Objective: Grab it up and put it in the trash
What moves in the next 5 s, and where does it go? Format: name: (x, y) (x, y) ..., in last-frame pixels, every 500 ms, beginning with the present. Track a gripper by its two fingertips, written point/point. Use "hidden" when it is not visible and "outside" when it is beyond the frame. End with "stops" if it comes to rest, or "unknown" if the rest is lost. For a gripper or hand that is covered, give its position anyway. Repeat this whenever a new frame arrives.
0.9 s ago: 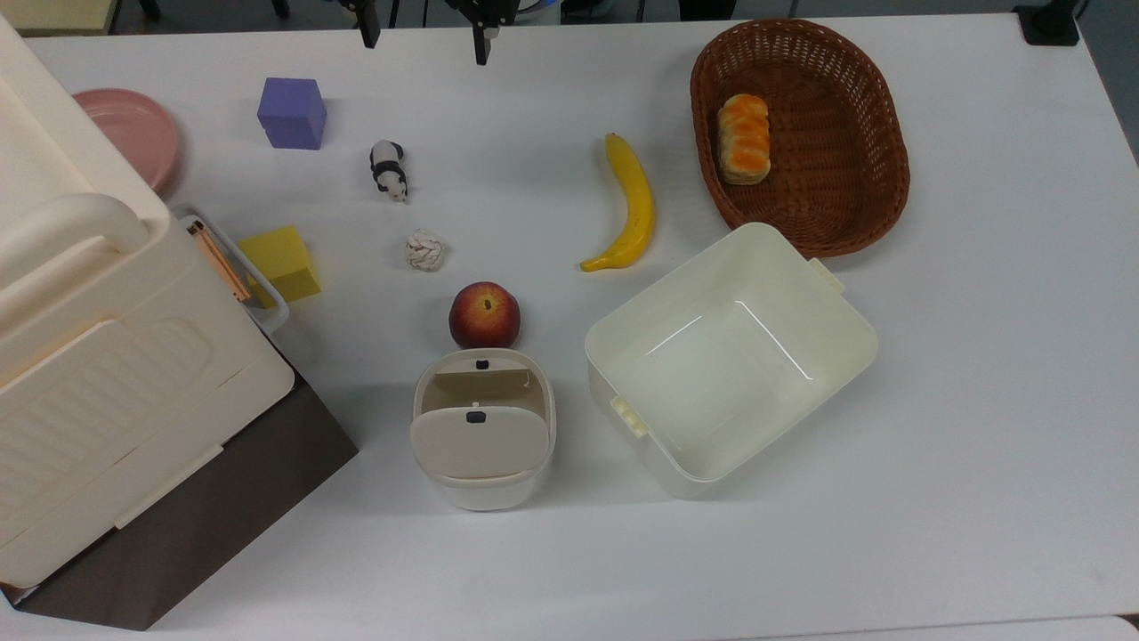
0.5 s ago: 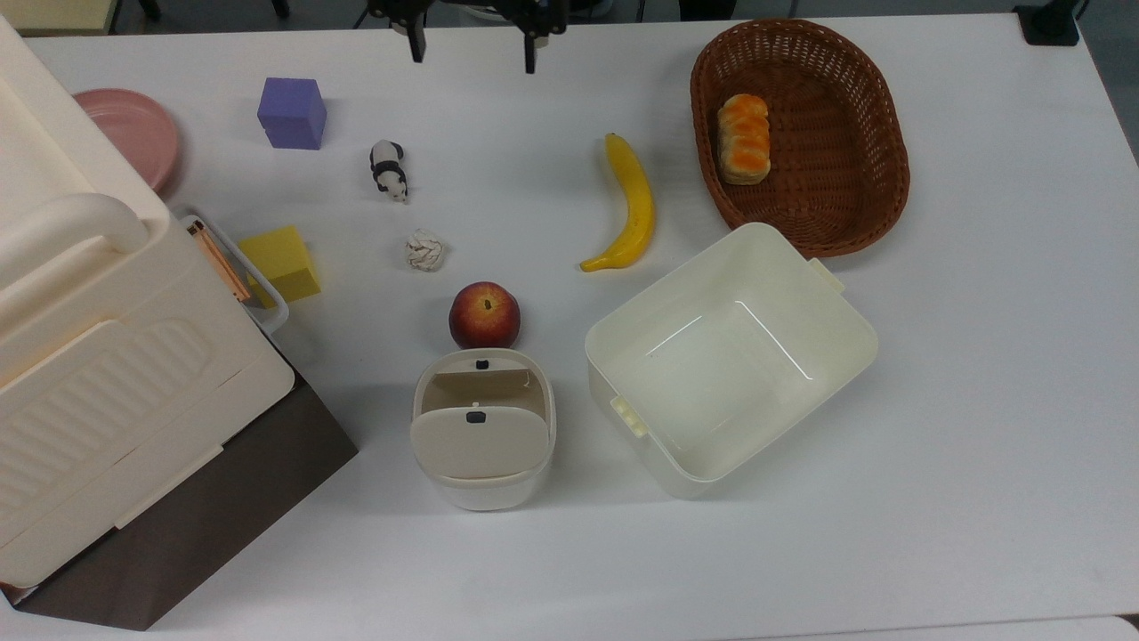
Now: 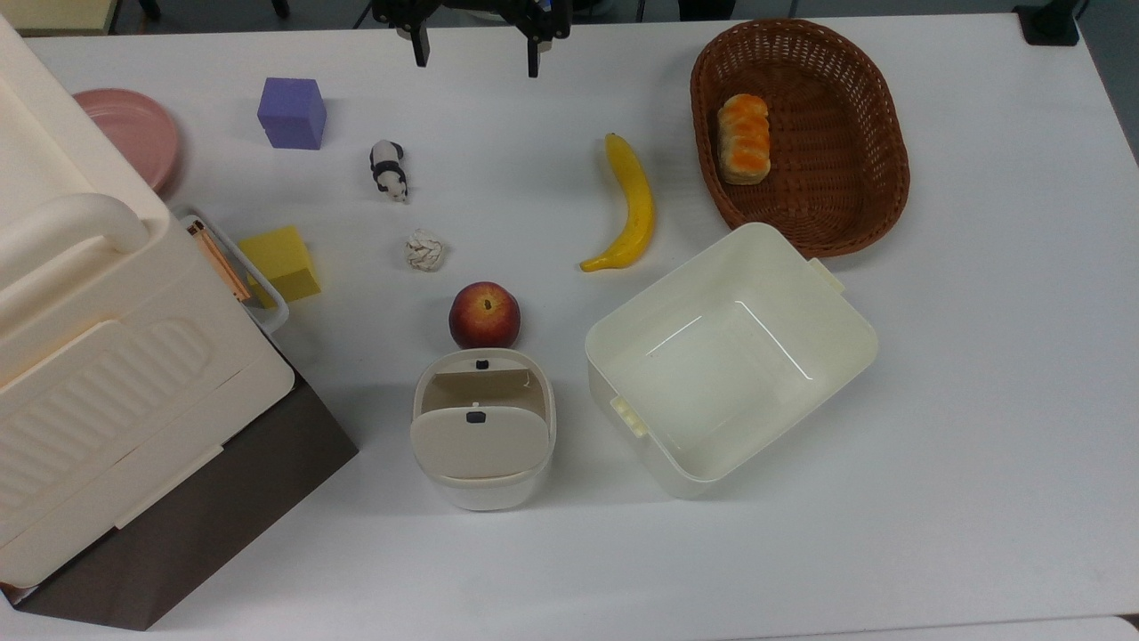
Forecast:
crumpled white paper ball: (425, 251) (425, 251) (425, 251) (425, 251) (425, 251) (425, 251) (425, 251) (418, 251) (412, 250) (398, 246) (398, 238)
gripper: (427, 60)/(529, 69) (428, 61)/(529, 71) (428, 82)/(527, 91) (390, 128)/(479, 142) (366, 158)/(447, 176) (376, 202)/(453, 218) (373, 223)/(448, 239) (371, 232)/(443, 246) (394, 243)/(422, 249) (395, 248)/(415, 252) (382, 234)/(400, 237)

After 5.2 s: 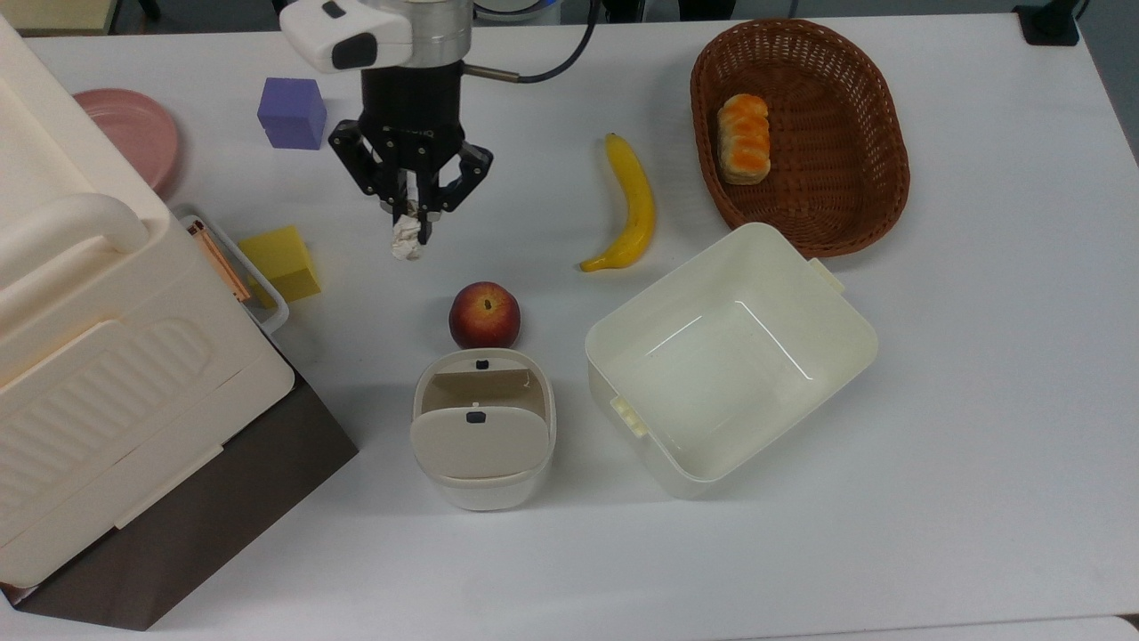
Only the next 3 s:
crumpled white paper ball: (408, 235) (427, 304) (464, 363) (501, 397) hidden (488, 408) (488, 408)
gripper: (401, 234)/(419, 238) (425, 296)/(444, 300) (456, 373)/(474, 375) (467, 387)/(514, 391) (440, 375)/(536, 383) (413, 256)/(512, 272) (386, 51)/(485, 76)

